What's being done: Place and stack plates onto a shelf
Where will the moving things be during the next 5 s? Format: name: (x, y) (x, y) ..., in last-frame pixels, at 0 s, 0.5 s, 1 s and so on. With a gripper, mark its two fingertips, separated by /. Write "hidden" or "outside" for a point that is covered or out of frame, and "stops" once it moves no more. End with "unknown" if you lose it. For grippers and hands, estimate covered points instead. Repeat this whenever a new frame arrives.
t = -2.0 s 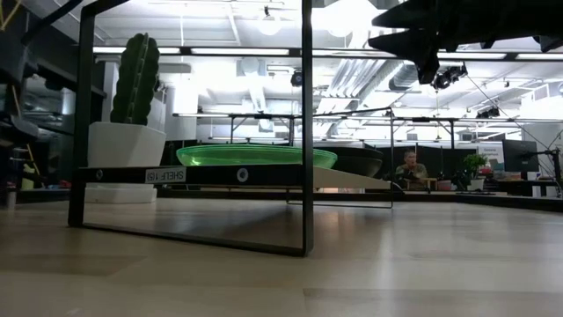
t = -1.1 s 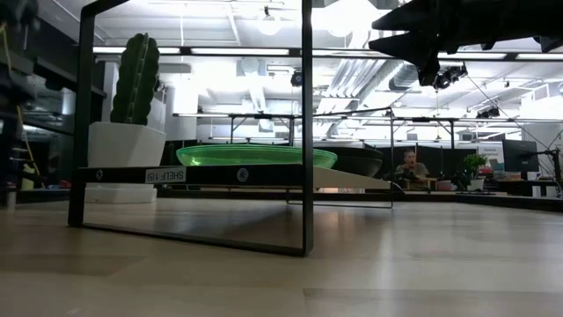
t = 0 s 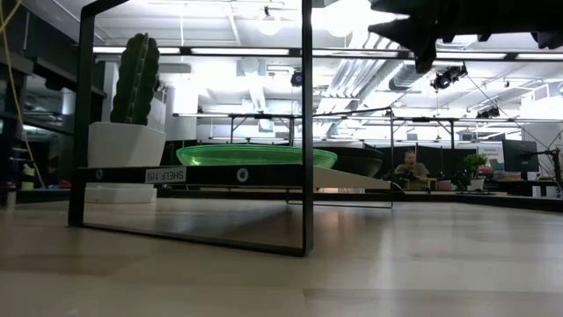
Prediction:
black plate: hidden (309, 93) (322, 126) (322, 137) (323, 148) (324, 152) stops
robot's left gripper: outside (278, 70)/(278, 70) (289, 102)/(289, 102) (291, 114)/(292, 114) (289, 113)/(294, 112) (281, 91)/(289, 87) (263, 36)/(265, 22) outside outside outside (150, 1)/outside
robot's right gripper: (372, 11)/(369, 27) outside/(375, 5) outside outside outside outside/(377, 2) outside/(377, 9) stops

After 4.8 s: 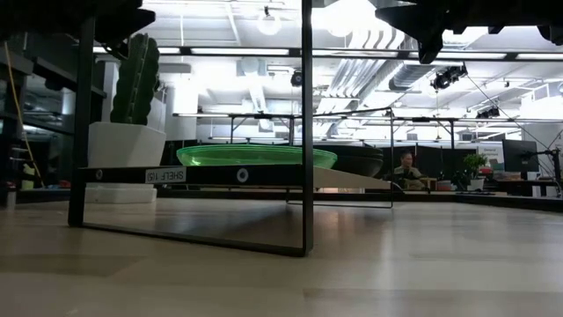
robot's left gripper: outside (145, 7)/outside (136, 24)/(128, 13) (137, 44)/(128, 34) (133, 44)/(133, 43) stops
robot's right gripper: outside/(377, 13) outside/(377, 13) outside/(377, 16) outside/(377, 15) outside/(377, 14) (420, 2)/(419, 3) (438, 40)/(438, 40) (458, 11)/(458, 11) (455, 27)/(455, 27) (452, 52)/(452, 52) (445, 78)/(445, 78)

